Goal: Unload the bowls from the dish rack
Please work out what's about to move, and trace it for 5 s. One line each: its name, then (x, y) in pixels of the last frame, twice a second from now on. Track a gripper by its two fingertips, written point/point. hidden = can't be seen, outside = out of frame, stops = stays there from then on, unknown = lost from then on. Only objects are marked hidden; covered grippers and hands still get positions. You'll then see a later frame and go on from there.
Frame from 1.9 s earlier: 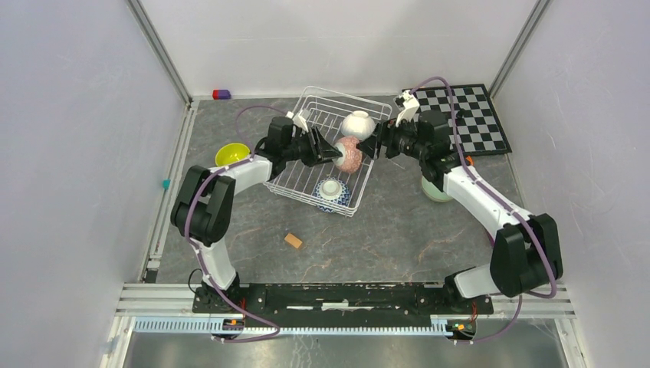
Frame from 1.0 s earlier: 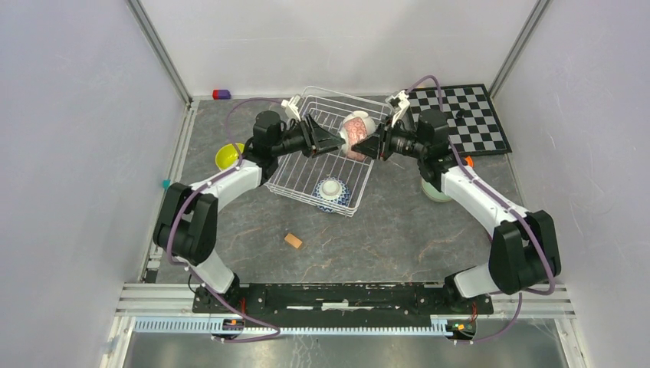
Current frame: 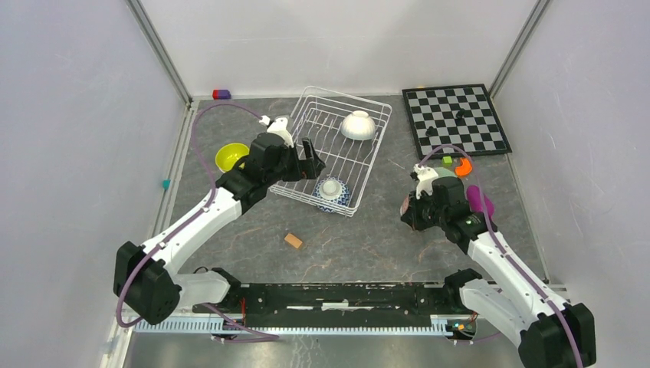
pink patterned bowl: (413, 210) (440, 224) stops
blue zigzag bowl with red interior: (331, 193) (331, 193) (331, 193) (331, 193) (331, 193) (331, 192) (329, 187) (327, 175) (333, 171) (340, 163) (361, 147)
robot's left gripper: (296, 165)/(322, 163) (275, 164)/(304, 160) (294, 171)/(320, 170) (312, 182)/(338, 186) (320, 187)/(341, 192) (322, 184)/(336, 187) (320, 181)/(334, 183) (312, 170)/(322, 166) (318, 167)/(326, 162) (322, 160)/(328, 155) (310, 156)/(320, 151)
robot's right gripper: (403, 216)/(403, 216) (428, 226)/(428, 226) (428, 223)/(434, 224) (420, 211)/(437, 211) (400, 200)/(416, 194) (390, 192)/(405, 185) (375, 182)/(388, 176) (344, 181)/(361, 171) (333, 178)/(350, 174) (333, 171)/(333, 171) (352, 164)/(352, 164)

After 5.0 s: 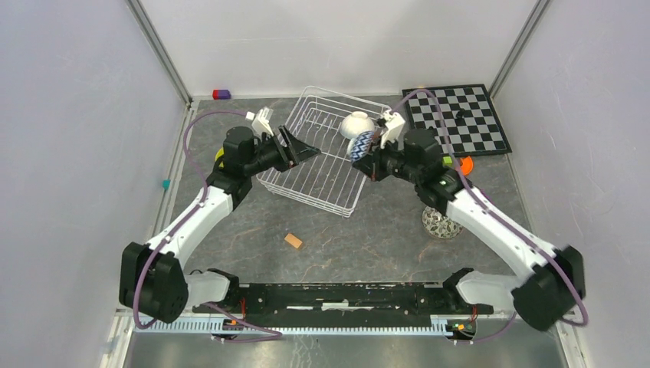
blue zigzag bowl with red interior: (362, 146) hidden (440, 211) (446, 222) stops
white bowl: (357, 125) (357, 125) (357, 125) (357, 125) (357, 125) (357, 125) (357, 125) (357, 125) (357, 125) (355, 128) (346, 147)
white wire dish rack: (326, 150) (326, 150) (326, 150) (326, 150) (326, 150) (326, 150) (326, 150) (326, 150) (326, 150) (322, 152) (308, 165)
robot's left gripper: (309, 156)/(320, 151) (304, 161)/(316, 155) (303, 162)/(316, 155) (303, 164)/(315, 158) (302, 165)/(315, 159) (302, 166)/(315, 160) (305, 169)/(318, 162) (326, 172)/(348, 172) (347, 183)/(372, 191) (352, 200)/(352, 200) (315, 222)/(322, 226)
robot's right gripper: (355, 162)/(355, 162) (420, 190)/(420, 190) (432, 212)/(432, 212) (433, 227)/(433, 227) (416, 224)/(446, 217) (413, 207)/(444, 200) (409, 216)/(437, 211) (396, 199)/(425, 191) (402, 194)/(431, 185) (404, 194)/(434, 187) (375, 170)/(402, 155)

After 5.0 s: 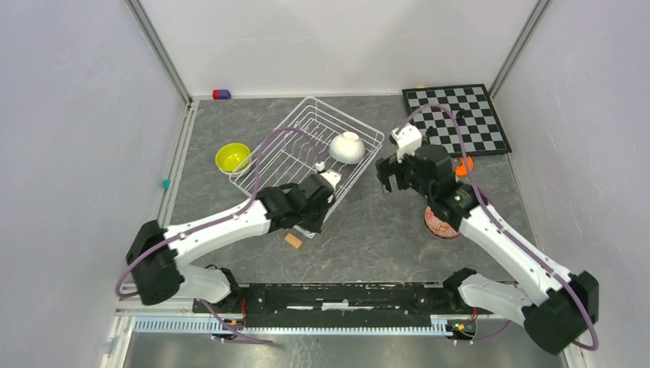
white bowl: (346, 147) (345, 148) (345, 148) hidden hidden hidden (383, 143) (381, 200) (371, 211) (374, 206) (374, 200)
robot's left gripper: (318, 222)/(321, 223) (301, 212)/(322, 219) (274, 204)/(299, 201) (266, 204)/(291, 197) stops
robot's right gripper: (378, 173)/(405, 159) (345, 157)/(364, 133) (337, 158)/(349, 132) (342, 161)/(351, 136) (346, 157)/(354, 137) (354, 134)/(370, 116) (376, 154)/(396, 142) (377, 205)/(395, 195) (369, 216)/(384, 206) (374, 214)/(394, 201) (382, 203)/(406, 191)

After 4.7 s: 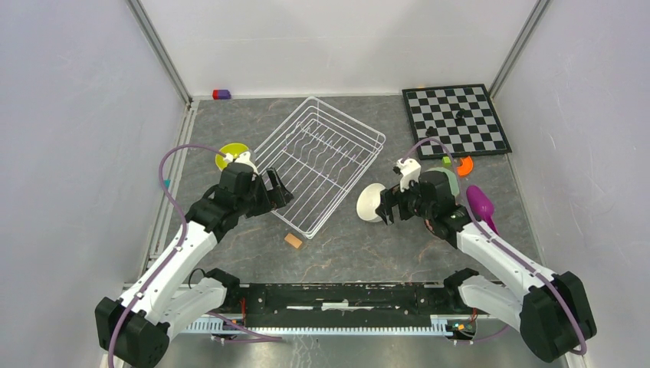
white bowl: (373, 202) (375, 199) (375, 198) (379, 201) (388, 205) stops
white wire dish rack: (309, 166) (309, 166) (309, 166) (309, 166) (309, 166) (312, 164) (327, 148) (338, 135) stops
robot's left gripper: (268, 205)/(292, 196) (268, 204)/(292, 196) (247, 208)/(273, 195) (244, 206)/(268, 192) (247, 208)/(272, 193) (266, 210)/(286, 199) (290, 191)/(306, 180) (289, 170)/(310, 158) (254, 189)/(277, 180) (244, 183)/(270, 175) (232, 177)/(260, 171)
robot's right gripper: (377, 210)/(398, 197) (386, 199)/(410, 187) (388, 198)/(413, 186) (383, 199)/(407, 190) (399, 190)/(427, 182) (405, 188)/(434, 179) (405, 188)/(434, 178) (409, 191)/(438, 184) (425, 183)/(456, 182) (429, 194)/(459, 191) (435, 181)/(465, 181)

